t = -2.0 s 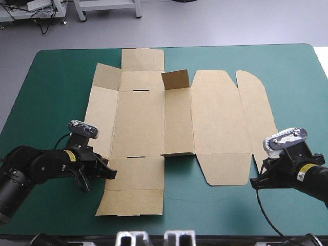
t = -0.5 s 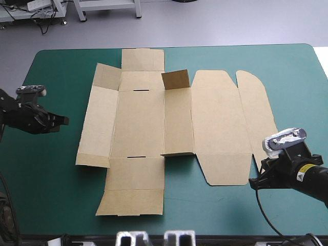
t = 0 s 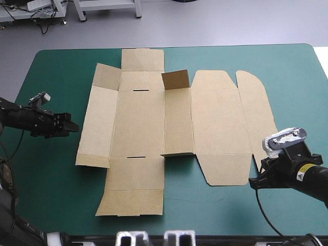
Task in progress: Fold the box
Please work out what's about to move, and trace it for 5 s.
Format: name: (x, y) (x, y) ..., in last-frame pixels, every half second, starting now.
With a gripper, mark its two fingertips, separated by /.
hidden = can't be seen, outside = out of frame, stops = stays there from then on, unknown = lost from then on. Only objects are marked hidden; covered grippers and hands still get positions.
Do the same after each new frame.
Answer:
brown cardboard box: (173, 132) (173, 132) (178, 132) (193, 129) (194, 138) (189, 146) (179, 147) (178, 149) (174, 148) (169, 151) (168, 152)
left gripper: (75, 126)/(79, 129) (98, 134)/(102, 138) (105, 132)/(109, 136) (119, 105)/(119, 117) (139, 97)/(137, 115) (152, 90)/(149, 108) (145, 78)/(137, 119) (145, 79)/(136, 123) (142, 78)/(134, 122) (144, 80)/(135, 123) (145, 81)/(136, 124)
right gripper: (249, 180)/(261, 162) (249, 180)/(261, 162) (249, 180)/(261, 162) (247, 174)/(259, 154) (255, 155)/(270, 133) (252, 112)/(270, 92) (233, 68)/(248, 56) (229, 53)/(241, 47) (229, 65)/(238, 67) (230, 90)/(238, 92) (229, 109)/(234, 107)

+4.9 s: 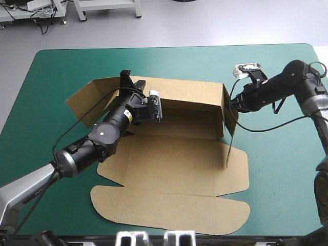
brown cardboard box: (168, 151) (168, 153) (166, 153) (165, 152) (167, 153) (173, 151) (175, 149) (176, 149) (176, 150) (178, 152) (179, 155)
left gripper: (145, 80)/(136, 124) (147, 84)/(137, 125) (143, 83)/(135, 124) (143, 84)/(136, 124) (145, 87)/(143, 124) (151, 85)/(154, 122) (150, 85)/(156, 122) (149, 85)/(155, 122) (148, 87)/(155, 124) (144, 90)/(153, 131) (141, 94)/(152, 138)
right gripper: (229, 103)/(236, 104) (227, 129)/(230, 119) (226, 128)/(222, 117) (215, 138)/(210, 127) (209, 131)/(204, 127) (208, 122)/(204, 117) (209, 114)/(207, 108) (214, 117)/(214, 104) (216, 120)/(218, 102) (215, 120)/(217, 102) (214, 120)/(215, 103)

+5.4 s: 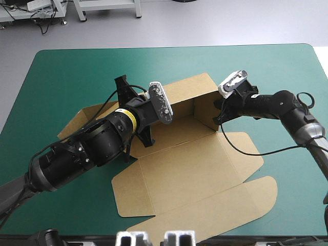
brown cardboard box: (180, 156) (188, 157) (196, 158) (193, 152) (193, 150) (193, 149) (194, 149) (198, 129) (205, 103) (196, 96) (192, 97)
left gripper: (138, 97)/(152, 143) (107, 89)/(120, 120) (76, 81)/(89, 96) (78, 80)/(90, 94) (82, 79)/(92, 93) (84, 79)/(93, 93) (85, 79)/(94, 93) (79, 80)/(90, 93) (66, 74)/(79, 83) (74, 70)/(82, 77) (95, 69)/(99, 76)
right gripper: (213, 120)/(214, 103) (216, 107)/(220, 98) (219, 94)/(225, 94) (216, 75)/(223, 72) (220, 62)/(228, 52) (216, 74)/(224, 71) (211, 87)/(220, 91) (225, 78)/(234, 80) (254, 59)/(262, 58) (262, 50)/(269, 51) (253, 49)/(260, 51)

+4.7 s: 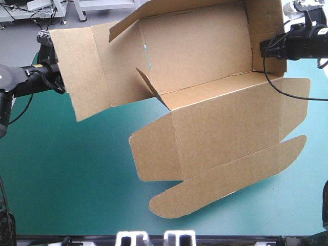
brown cardboard box: (190, 96) (194, 98) (198, 99) (198, 99) (199, 96) (199, 93) (198, 94) (199, 93) (195, 92) (194, 93) (190, 98)
left gripper: (82, 70)/(87, 78) (104, 68)/(107, 75) (120, 67)/(121, 74) (126, 66)/(128, 73) (139, 69)/(142, 77) (148, 71)/(151, 81) (149, 70)/(150, 77) (134, 51)/(136, 56) (88, 34)/(98, 58) (49, 52)/(61, 65) (53, 81)/(62, 85)
right gripper: (260, 47)/(266, 50) (249, 50)/(255, 52) (240, 52)/(247, 52) (237, 52)/(244, 52) (233, 52)/(240, 51) (230, 51)/(237, 50) (230, 51)/(237, 50) (231, 52)/(239, 51) (232, 52)/(239, 51) (232, 53)/(239, 52) (230, 55)/(237, 54)

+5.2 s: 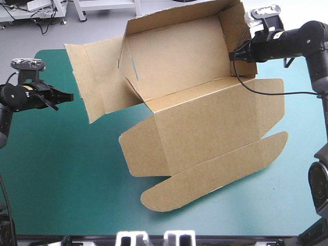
brown cardboard box: (187, 101) (189, 101) (191, 101) (196, 105) (195, 102) (196, 102) (187, 107) (181, 112) (180, 112) (180, 109) (183, 107)
left gripper: (66, 94)/(73, 97) (86, 87)/(90, 91) (105, 80)/(107, 85) (126, 77)/(128, 82) (131, 68)/(133, 76) (133, 67)/(138, 74) (136, 70)/(135, 80) (126, 77)/(130, 83) (123, 77)/(128, 82) (122, 76)/(128, 81) (123, 72)/(128, 80)
right gripper: (229, 56)/(236, 55) (229, 56)/(236, 55) (229, 57)/(236, 56) (218, 59)/(226, 57) (218, 58)/(226, 57) (214, 59)/(221, 58) (202, 63)/(210, 61) (194, 66)/(202, 64) (192, 66)/(200, 64) (193, 65)/(201, 63) (200, 63)/(208, 62)

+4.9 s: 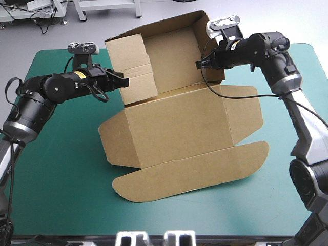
brown cardboard box: (182, 107) (186, 106) (191, 101) (192, 98) (186, 98) (186, 98) (183, 98) (179, 97) (175, 97) (171, 100) (167, 102)
left gripper: (123, 75)/(129, 82) (125, 64)/(123, 75) (110, 54)/(108, 66) (61, 56)/(68, 66) (70, 75)/(76, 78) (102, 64)/(104, 69) (111, 61)/(114, 67) (117, 60)/(122, 67) (121, 60)/(127, 67) (120, 65)/(124, 72) (119, 69)/(122, 75)
right gripper: (196, 65)/(203, 63) (213, 59)/(221, 58) (230, 55)/(237, 54) (236, 54)/(243, 53) (232, 53)/(239, 53) (232, 53)/(239, 53) (224, 53)/(231, 53) (215, 53)/(223, 52) (205, 54)/(213, 53) (193, 56)/(201, 55) (185, 58)/(193, 57)

